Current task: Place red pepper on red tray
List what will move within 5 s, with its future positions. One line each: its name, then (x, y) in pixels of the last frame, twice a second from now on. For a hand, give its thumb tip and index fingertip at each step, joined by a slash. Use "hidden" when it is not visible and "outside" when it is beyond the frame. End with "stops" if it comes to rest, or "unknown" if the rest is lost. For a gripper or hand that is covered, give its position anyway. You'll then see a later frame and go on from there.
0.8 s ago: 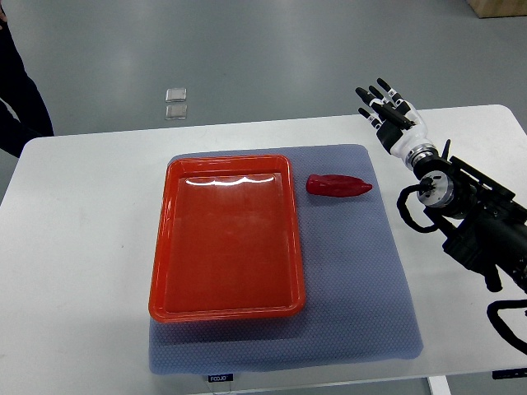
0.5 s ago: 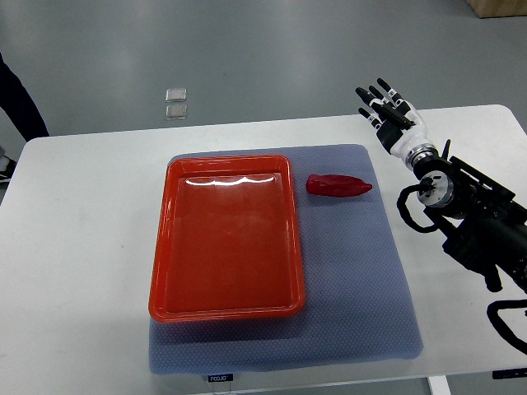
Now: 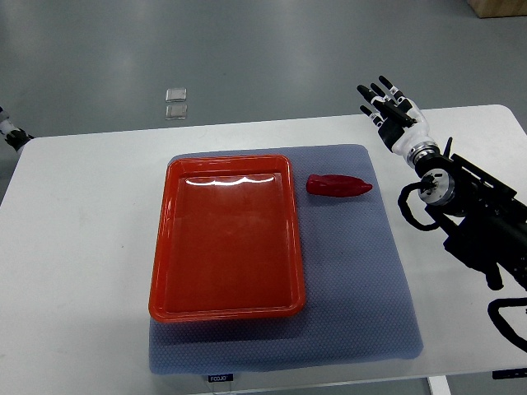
red pepper: (338, 186) (338, 186) (338, 186) (338, 186) (338, 186) (338, 186) (337, 186) (333, 178) (303, 146) (230, 187) (214, 220)
white and black robot hand: (359, 87)/(381, 77) (355, 86)/(375, 62) (351, 84)/(369, 47) (341, 141)/(332, 99) (335, 198)/(300, 156) (343, 200)/(313, 165) (340, 196)/(319, 174) (337, 184)/(320, 169) (309, 152)/(291, 137) (242, 192)/(221, 175) (225, 217)/(201, 201)

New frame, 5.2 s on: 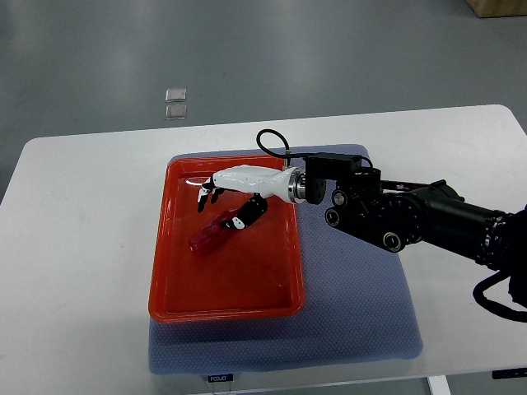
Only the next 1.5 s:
white and black robot hand: (224, 225)/(199, 210) (227, 215)/(192, 176) (272, 130)/(266, 70) (345, 91)/(361, 55)

